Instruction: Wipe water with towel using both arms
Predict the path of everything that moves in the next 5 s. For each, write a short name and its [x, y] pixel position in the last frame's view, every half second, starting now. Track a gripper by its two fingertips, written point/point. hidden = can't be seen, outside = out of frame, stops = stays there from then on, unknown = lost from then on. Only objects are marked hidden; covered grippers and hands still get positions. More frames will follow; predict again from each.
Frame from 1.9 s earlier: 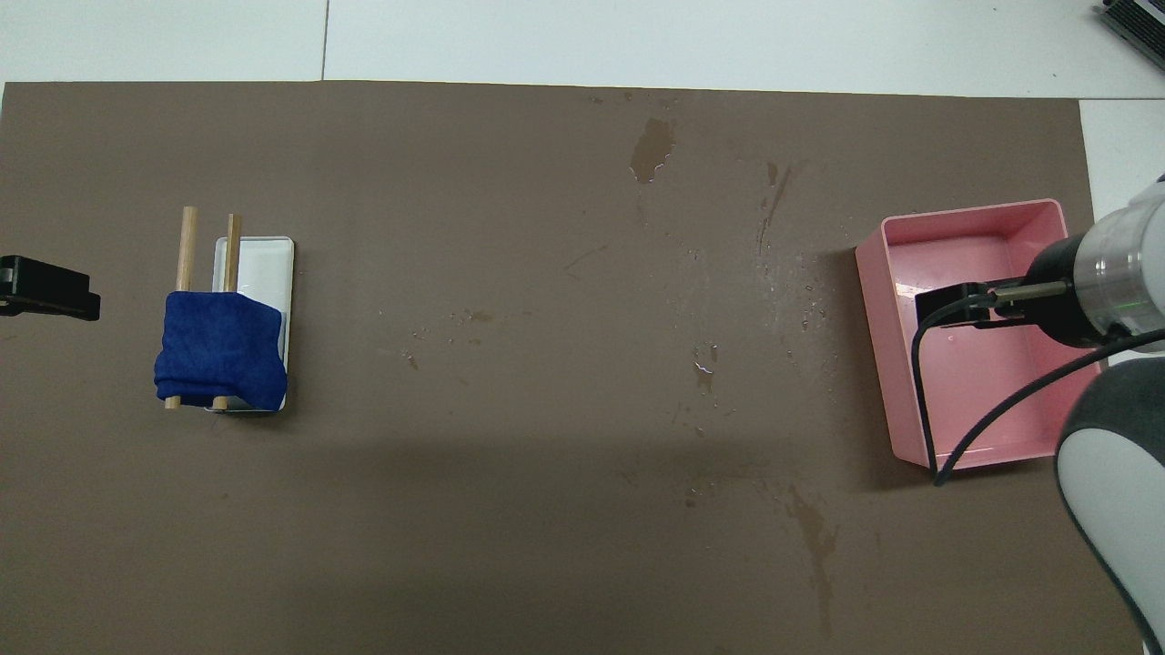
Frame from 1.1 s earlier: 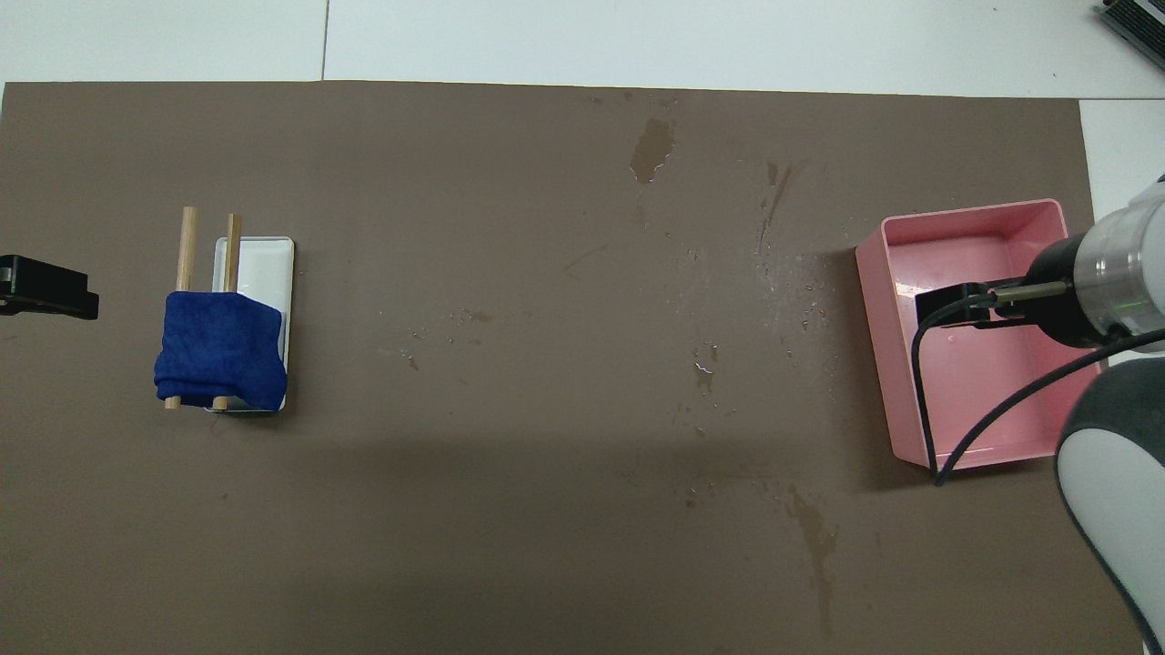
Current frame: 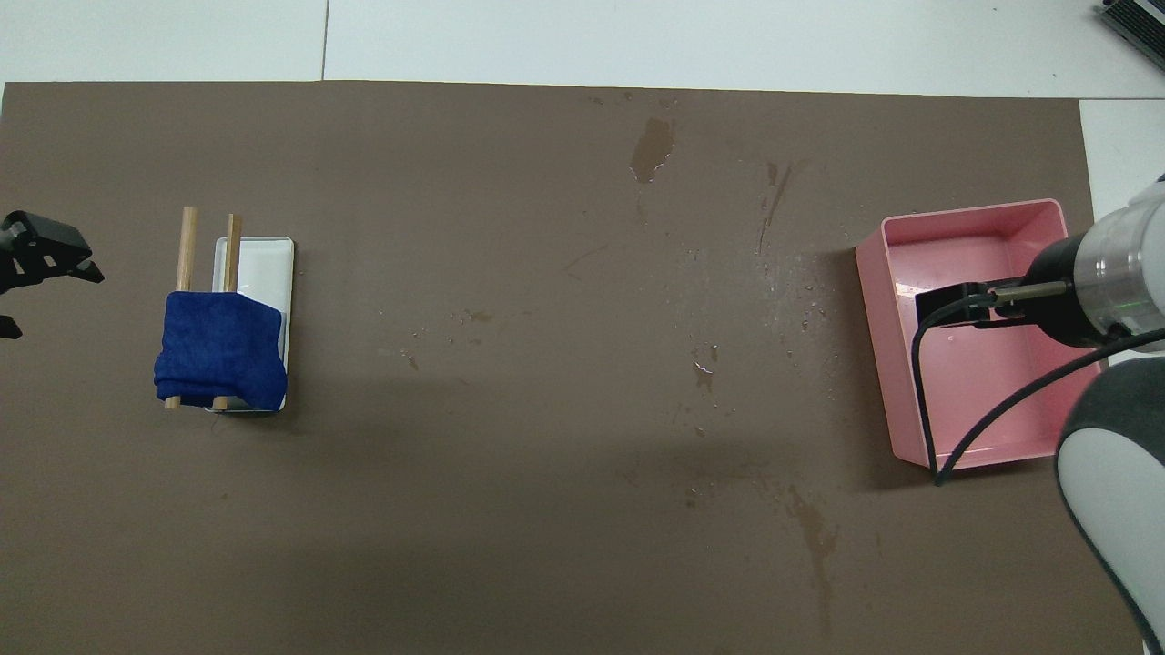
blue towel: [220, 349] [220, 349] [220, 349] [220, 349] [220, 349] [220, 346] [212, 339] [215, 331] [306, 328] [413, 349] [447, 348]
robot's left gripper: [97, 277]/[20, 320] [143, 310]/[72, 328] [180, 334]/[118, 343] [184, 337]/[131, 342] [181, 335]/[145, 338] [167, 333]/[161, 333] [143, 323]/[138, 324] [148, 316]/[141, 315] [266, 311]/[260, 310] [386, 330]/[381, 327] [449, 325]/[443, 321]
robot's right gripper: [1028, 309]/[926, 315] [1028, 309]/[926, 315] [1028, 309]/[926, 315] [1028, 309]/[926, 315] [1028, 309]/[926, 315] [1020, 312]/[919, 319] [987, 319]/[894, 315] [901, 331]/[826, 290] [714, 340]/[674, 256] [623, 321]/[611, 229] [536, 378]/[510, 302]

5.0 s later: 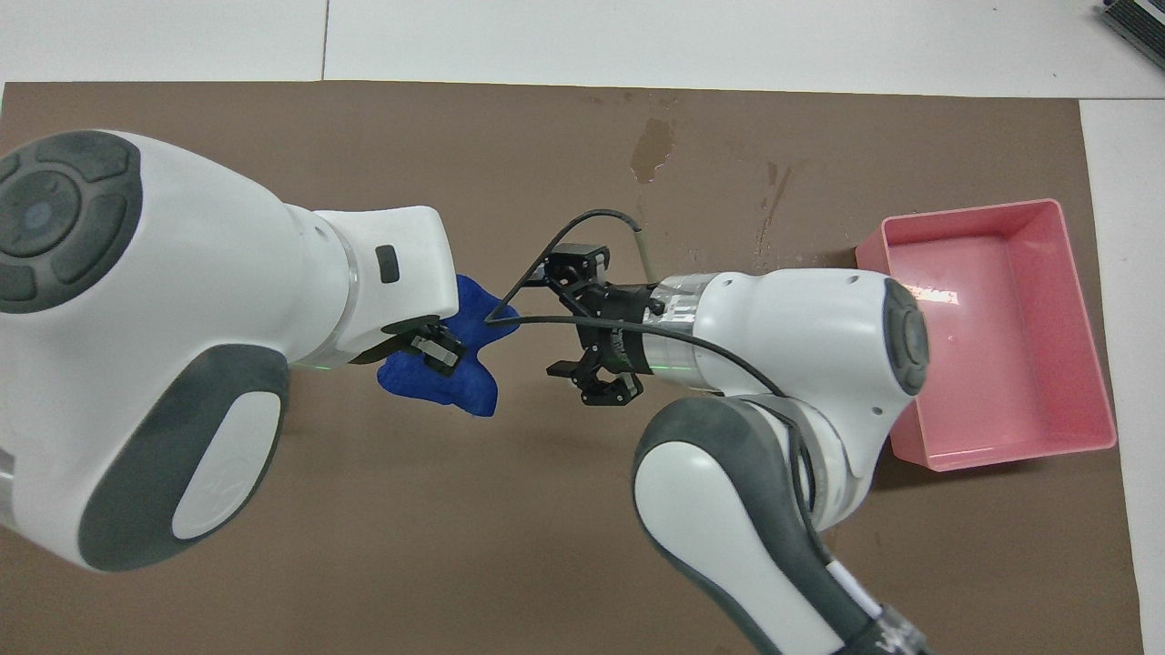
blue towel: [448, 348] [473, 341] [506, 342] [510, 338] [517, 329] hidden hidden [601, 402] [665, 392] [715, 384] [705, 359]
robot's left gripper: [451, 324]/[446, 321] [492, 321]/[488, 315] [490, 319]/[487, 313] [492, 319]/[489, 313] [496, 320]/[492, 314] [496, 317]/[493, 311] [503, 333]/[484, 298] [496, 370]/[447, 288] [359, 361]/[296, 295] [217, 332]/[128, 315] [133, 302]/[35, 299]
robot's right gripper: [535, 379]/[508, 303] [533, 369]/[508, 291] [561, 345]/[536, 264] [525, 335]/[508, 251] [499, 336]/[484, 262] [488, 305]/[485, 290] [491, 318]/[487, 305] [557, 366]/[548, 357] [674, 384]/[662, 383] [716, 390]/[705, 392] [710, 348]/[700, 349]

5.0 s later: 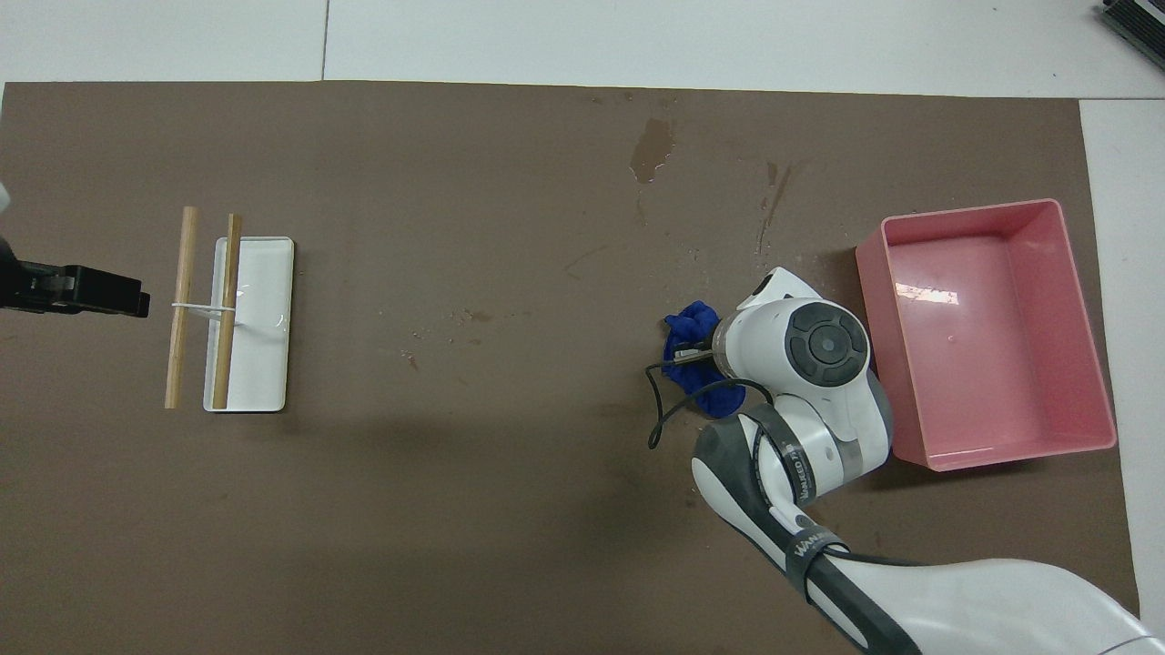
blue towel: [704, 358] [678, 291] [740, 242] [770, 246] [790, 280] [799, 370] [853, 385] [947, 342] [1038, 302] [1020, 317] [1002, 324]
robot's left gripper: [133, 302]/[34, 299] [128, 291]/[27, 288] [119, 296]/[16, 292] [113, 305]/[11, 303] [111, 309]/[9, 307] [121, 309]/[20, 305] stops
robot's right gripper: [709, 346]/[699, 348] [682, 280]/[673, 282] [772, 222]/[763, 228] [784, 222]/[775, 228] [815, 280]/[806, 285] [818, 372]/[809, 374] [848, 386]/[838, 388] [968, 343]/[955, 348] [1051, 303]/[1039, 309] [1043, 318]/[1029, 325] [1078, 282]/[1014, 317]

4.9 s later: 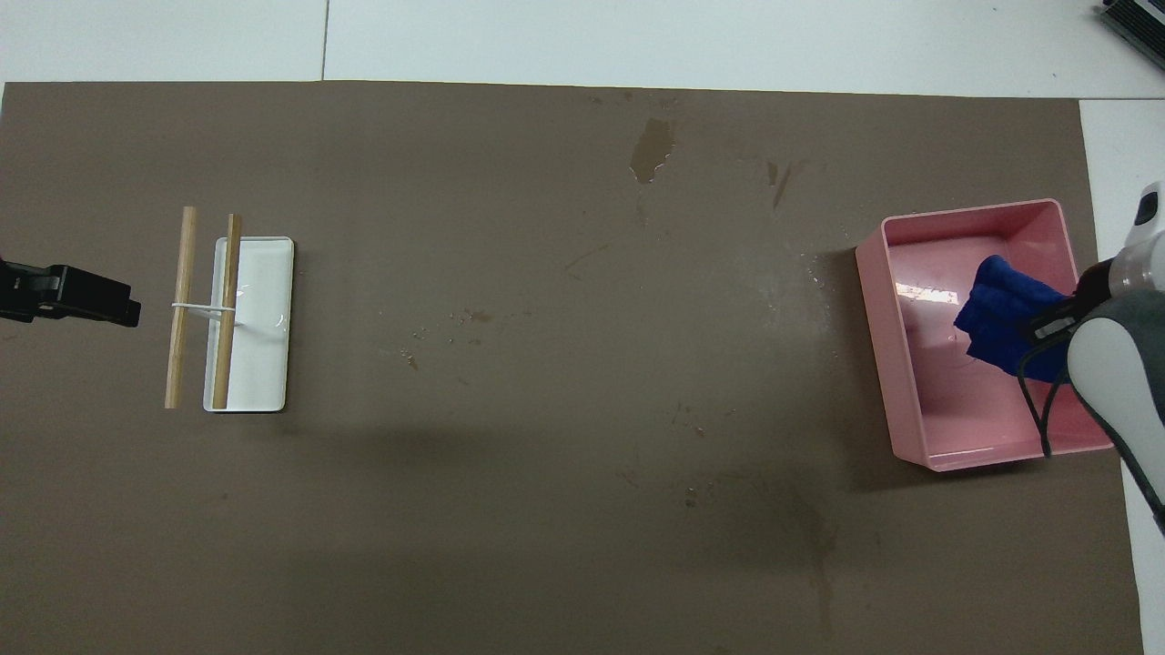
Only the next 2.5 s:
blue towel: [1012, 320] [972, 336] stops
robot's left gripper: [123, 311]/[23, 308] [123, 311]/[23, 308] [123, 311]/[23, 308] [125, 311]/[25, 308] [105, 307]/outside [104, 306]/outside
robot's right gripper: [1062, 299]/[1014, 325] [1074, 265]/[992, 304] [1067, 339]/[969, 374] [1067, 313]/[968, 337] [1065, 293]/[968, 315] [1066, 283]/[970, 304]

